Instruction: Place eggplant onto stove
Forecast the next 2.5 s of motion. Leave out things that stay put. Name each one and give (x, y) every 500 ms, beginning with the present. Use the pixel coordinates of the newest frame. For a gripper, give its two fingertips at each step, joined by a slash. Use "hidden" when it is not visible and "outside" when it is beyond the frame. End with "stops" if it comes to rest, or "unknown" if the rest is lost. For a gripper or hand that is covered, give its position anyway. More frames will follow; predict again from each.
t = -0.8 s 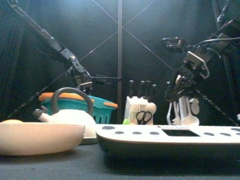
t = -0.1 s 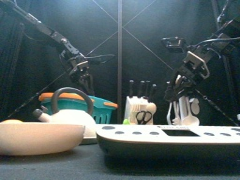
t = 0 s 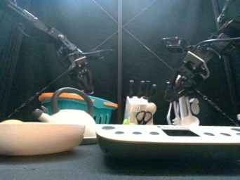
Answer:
purple toy eggplant: (86, 92) (98, 59) (125, 74) (151, 90) (148, 103) (153, 113)
left gripper: (92, 92)/(85, 91) (106, 57)/(96, 56) (136, 73)/(123, 72) (167, 89)/(151, 89) (165, 102)/(149, 100) (167, 102)/(145, 103)

